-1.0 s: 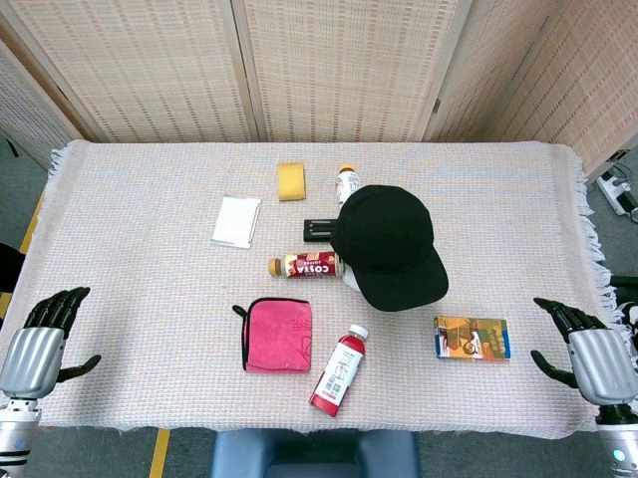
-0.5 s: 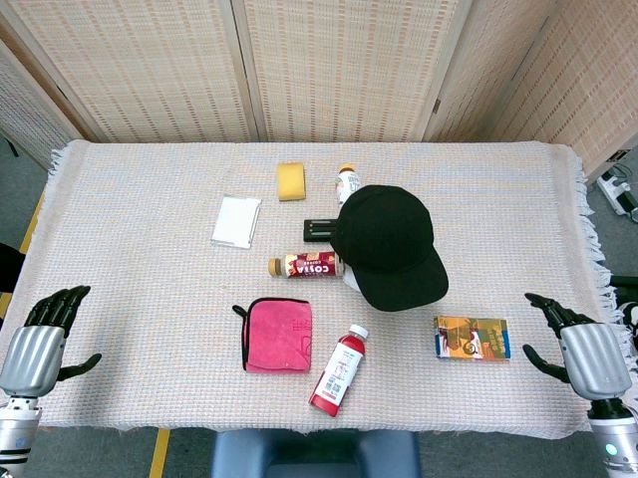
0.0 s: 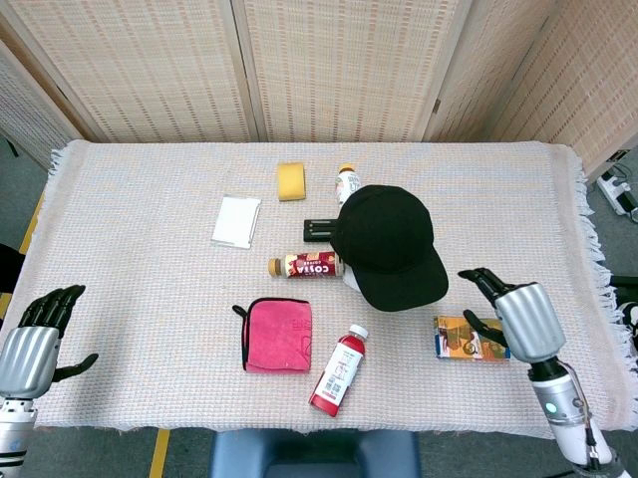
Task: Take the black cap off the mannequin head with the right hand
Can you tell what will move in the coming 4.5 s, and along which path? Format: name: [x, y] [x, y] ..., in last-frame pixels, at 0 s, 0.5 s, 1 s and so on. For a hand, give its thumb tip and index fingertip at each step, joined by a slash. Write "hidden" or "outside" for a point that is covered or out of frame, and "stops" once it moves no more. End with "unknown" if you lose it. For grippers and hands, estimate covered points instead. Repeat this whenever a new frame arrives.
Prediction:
black cap: [389, 247] [389, 247] [384, 243] [384, 225] [400, 186] [454, 164] [486, 224] [468, 243] [465, 252] [465, 260]
left robot hand: [98, 356]/[85, 287] [91, 357]/[76, 289] [91, 357]/[76, 289] [94, 356]/[79, 287] [100, 353]/[87, 284] [106, 352]/[96, 283] [113, 354]/[104, 285] [111, 356]/[102, 287] [107, 356]/[97, 287] [107, 355]/[96, 286]
right robot hand: [465, 312]/[459, 274] [413, 308]/[411, 276] [409, 302]/[404, 272] [407, 277]/[405, 251] [420, 238]/[420, 212] [468, 214]/[470, 188] [498, 260]/[500, 237] [472, 281]/[469, 249] [485, 302]/[482, 240] [515, 317]/[520, 254]

